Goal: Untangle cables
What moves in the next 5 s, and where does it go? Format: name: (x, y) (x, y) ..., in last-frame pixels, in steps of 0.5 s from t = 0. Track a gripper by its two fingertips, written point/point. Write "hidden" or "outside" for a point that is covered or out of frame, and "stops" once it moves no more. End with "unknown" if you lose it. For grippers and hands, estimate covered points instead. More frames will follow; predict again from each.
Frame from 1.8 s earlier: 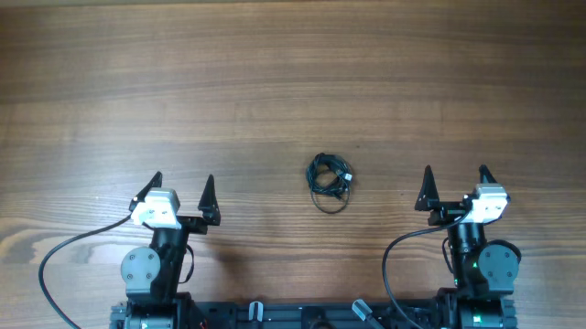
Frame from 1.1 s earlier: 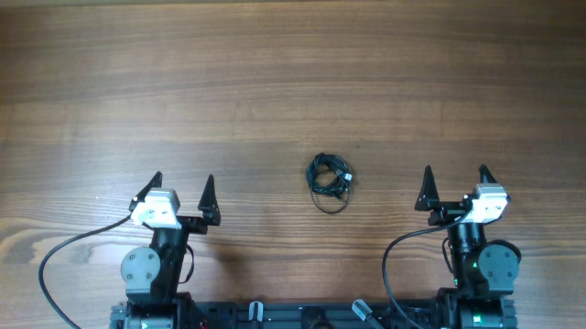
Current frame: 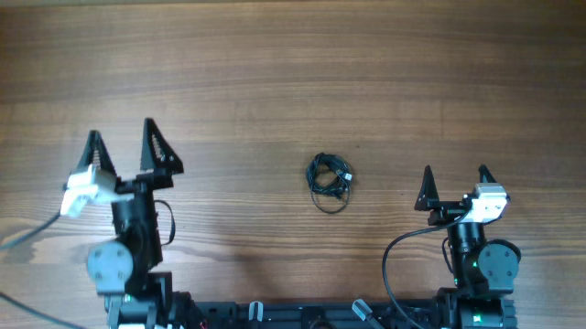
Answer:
tangled black cable bundle: (329, 180) (329, 180) (329, 180) (329, 180) (329, 180) (326, 181) (315, 177) (291, 160) (285, 143) (284, 120) (291, 111)
robot's left gripper: (96, 130)/(148, 118) (175, 125)/(212, 126) (194, 113)/(225, 129) (213, 110)/(251, 109) (293, 147)/(329, 155) (291, 158)/(318, 166) (301, 164)/(302, 164) (255, 147)/(294, 143) (269, 155)/(270, 155) (278, 115)/(279, 115) (272, 110)/(273, 110)
robot's right gripper: (428, 167)/(479, 166) (428, 167)/(479, 166) (428, 167)/(479, 166) (428, 167)/(479, 166) (428, 167)/(479, 166) (428, 167)/(479, 166) (428, 167)/(479, 166) (428, 167)/(479, 166) (428, 167)/(479, 166) (412, 170)/(438, 170) (385, 134)/(409, 130)

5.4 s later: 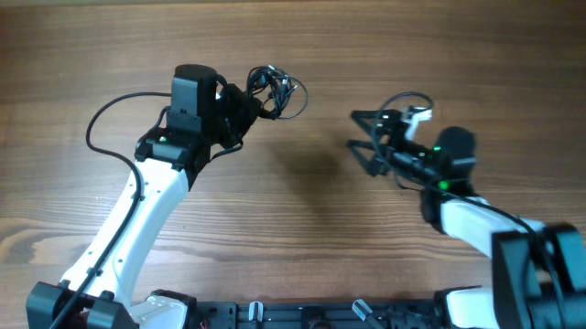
tangled black cable bundle: (274, 91) (312, 111) (315, 112) (296, 103) (300, 117) (305, 149) (312, 147) (318, 136) (308, 141) (299, 147) (296, 147)
robot's left gripper: (258, 105)/(259, 104) (301, 125)/(302, 124) (300, 123)/(301, 123) (276, 103)/(276, 102) (279, 105)/(279, 105) (293, 139)/(293, 139) (270, 120)/(309, 131) (279, 142)/(310, 133) (308, 127)/(309, 127) (286, 137)/(286, 138) (278, 132)/(278, 133)
robot's right gripper: (350, 115)/(346, 142) (327, 117)/(320, 137) (331, 119)/(331, 120) (387, 115)/(391, 122) (379, 116)/(390, 122) (310, 141)/(321, 145) (319, 138)/(320, 139) (325, 127)/(325, 129) (321, 122)/(327, 138) (372, 105)/(381, 101) (328, 133)/(335, 121)

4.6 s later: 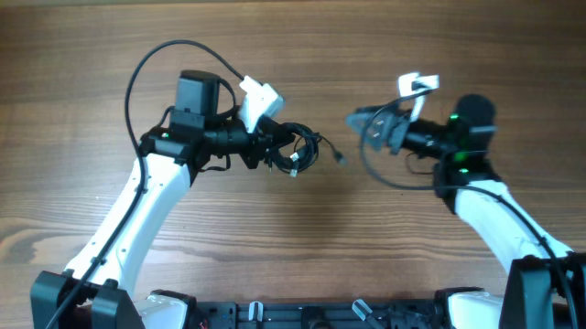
tangled black cable bundle: (297, 148) (296, 146) (296, 145) (303, 144) (307, 141) (311, 144) (313, 149) (309, 144) (307, 147) (312, 148) (310, 133)
robot's left gripper: (291, 135)/(292, 136) (278, 133)/(278, 133) (284, 132)/(284, 132) (305, 136)/(305, 137) (308, 132)/(308, 132) (309, 136)/(310, 136) (310, 138)/(310, 138) (306, 135)/(307, 135) (319, 159)/(319, 160) (312, 150)/(312, 150) (261, 123)/(293, 113)
robot's right gripper: (345, 120)/(354, 113) (323, 137)/(329, 124) (317, 133)/(322, 116) (308, 123)/(319, 110) (321, 113)/(338, 113) (358, 99)/(372, 94) (327, 116)/(343, 105) (372, 96)/(394, 94) (335, 141)/(340, 114) (315, 155)/(319, 145) (333, 117)/(333, 118)

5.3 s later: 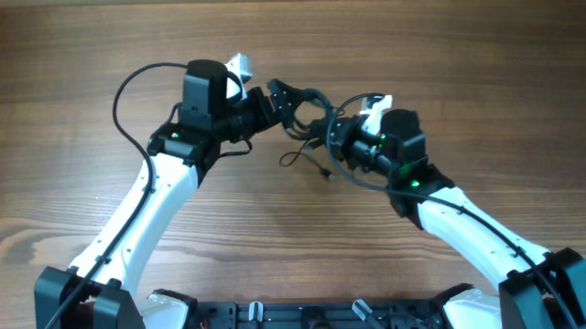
tangled black cable bundle: (308, 122) (264, 108) (242, 104) (251, 112) (260, 121) (271, 108) (282, 114) (303, 138) (313, 116) (305, 115) (257, 96)
robot's left gripper: (273, 111)/(302, 96) (291, 111)/(292, 111) (228, 93)/(229, 93) (255, 109)/(255, 109) (252, 106)/(253, 106) (284, 94)/(286, 94) (269, 101)/(270, 102) (300, 118)/(305, 126) (290, 121)/(301, 118) (293, 115)/(293, 115) (244, 97)/(244, 97)
robot's right gripper: (312, 125)/(313, 125) (307, 123)/(314, 133) (297, 110)/(320, 98) (274, 151)/(286, 127) (276, 147)/(276, 145) (286, 140)/(287, 140) (322, 115)/(337, 95) (305, 130)/(306, 129) (317, 105)/(317, 105) (309, 110)/(322, 113) (343, 95)/(386, 81)

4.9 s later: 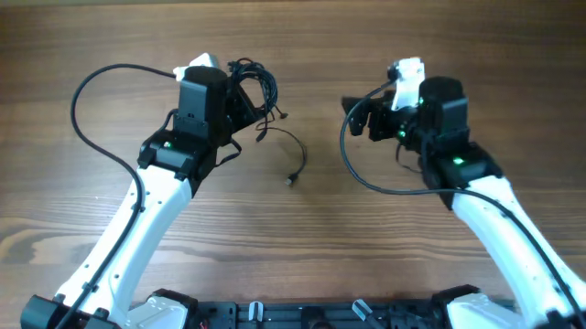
tangled black cable bundle: (256, 96) (266, 96) (279, 99) (293, 99) (297, 99) (294, 101) (293, 118) (300, 134) (306, 140) (317, 147) (318, 155)
robot's left gripper: (244, 98)/(245, 97) (262, 100)/(262, 100) (261, 92)/(261, 92) (292, 96)/(292, 97) (306, 103)/(306, 103) (285, 101)/(286, 101) (300, 126)/(300, 126) (305, 131)/(305, 132) (305, 138)/(305, 138) (326, 178)/(326, 179) (309, 157)/(309, 158)
robot's right gripper: (344, 101)/(384, 94) (274, 126)/(304, 98) (282, 128)/(283, 128) (305, 106)/(305, 106) (298, 100)/(298, 100) (295, 103)/(312, 102) (309, 97)/(315, 96) (297, 97)/(301, 102) (287, 89)/(287, 89) (366, 31)/(381, 36) (349, 106)/(356, 82)

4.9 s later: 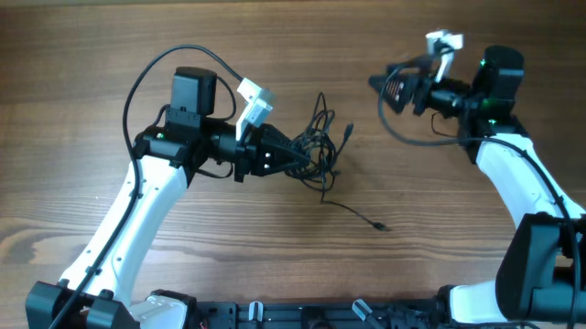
tangled black cable bundle: (319, 155) (317, 154) (331, 155) (308, 135) (288, 136) (288, 138) (291, 141) (295, 148) (290, 135) (285, 129) (281, 127)
robot's left gripper: (308, 160)/(308, 160) (309, 157)/(309, 158) (323, 168)/(323, 168) (301, 139)/(301, 139) (286, 153)/(286, 153) (280, 154)/(281, 154) (232, 123)/(263, 118) (290, 165)/(301, 157) (256, 124)/(256, 124) (264, 127)/(264, 127) (266, 126)/(266, 126)
robot's right gripper: (369, 82)/(385, 69) (335, 132)/(329, 103) (328, 71)/(359, 73) (398, 95)/(423, 119) (302, 110)/(315, 135) (285, 121)/(286, 121) (286, 119)/(286, 119) (286, 119)/(287, 119) (364, 137)/(364, 137) (308, 124)/(333, 110) (282, 153)/(297, 139)

